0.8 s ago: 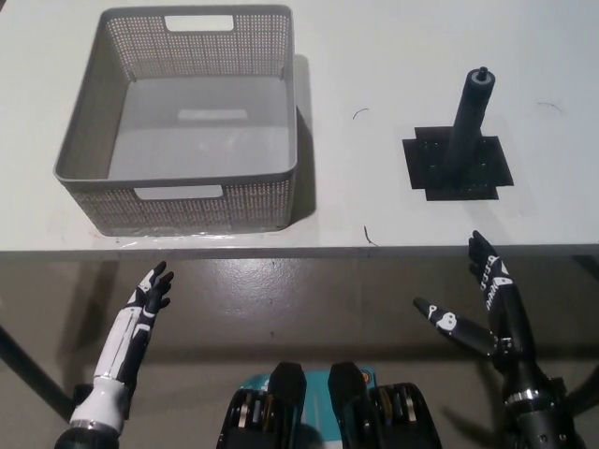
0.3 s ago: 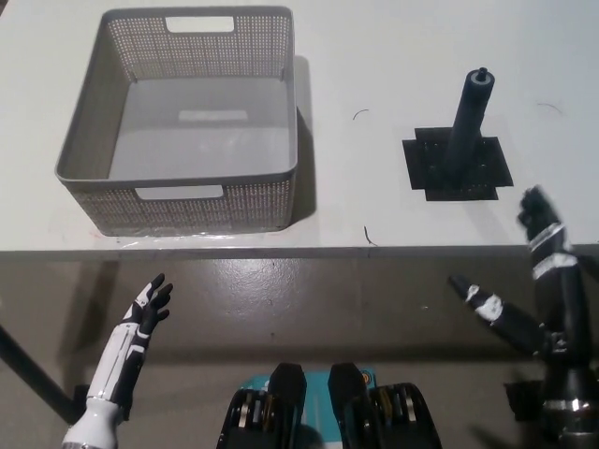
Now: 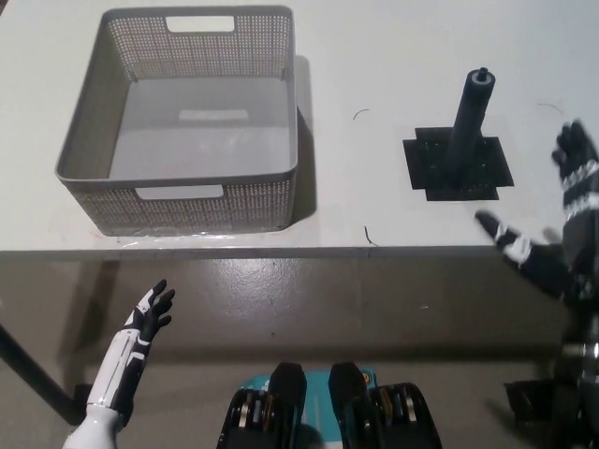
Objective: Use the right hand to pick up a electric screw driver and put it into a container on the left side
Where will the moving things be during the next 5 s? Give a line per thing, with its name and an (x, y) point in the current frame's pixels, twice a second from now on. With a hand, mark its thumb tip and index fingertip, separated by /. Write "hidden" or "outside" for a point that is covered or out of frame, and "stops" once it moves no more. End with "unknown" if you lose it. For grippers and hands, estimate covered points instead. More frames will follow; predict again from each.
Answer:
black electric screwdriver: (469, 126) (469, 126) (469, 126) (469, 126) (465, 125) (463, 125) (477, 131) (465, 83) (417, 0) (316, 0) (239, 11)
left robot hand: (152, 298)/(164, 281) (153, 303)/(165, 285) (154, 305)/(166, 288) (155, 307)/(167, 290) (157, 308)/(169, 291) (158, 308)/(171, 291) (159, 308)/(171, 291) (159, 310)/(171, 293) (160, 313)/(172, 297) (166, 316)/(179, 299) (179, 315)/(194, 299)
right robot hand: (477, 214)/(577, 122) (481, 127)/(569, 58) (477, 87)/(551, 38) (457, 108)/(513, 68) (435, 104)/(485, 76) (434, 98)/(471, 82) (459, 101)/(459, 82) (461, 97)/(461, 78) outside outside (185, 0)/(205, 0)

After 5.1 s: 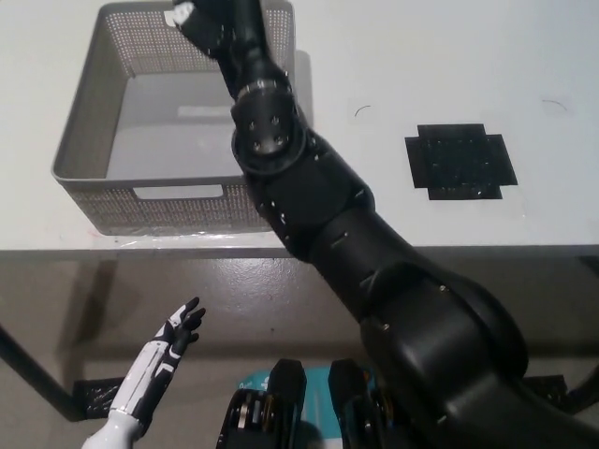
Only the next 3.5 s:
black electric screwdriver: (224, 13) (247, 107) (251, 106) (230, 130) (236, 134) (246, 130) (245, 132) (242, 134)
left robot hand: (182, 315)/(197, 298) (189, 315)/(205, 299) (197, 311)/(215, 294) (199, 310)/(217, 293) (199, 311)/(217, 294) (198, 315)/(216, 298) (193, 324)/(210, 309) (186, 334)/(202, 319)
right robot hand: (185, 0)/(205, 0) (227, 94)/(235, 60) (232, 91)/(235, 49) (216, 96)/(250, 35) (237, 48)/(308, 12) (331, 47)/(417, 0) (436, 169)/(519, 94) (481, 304)/(558, 236)

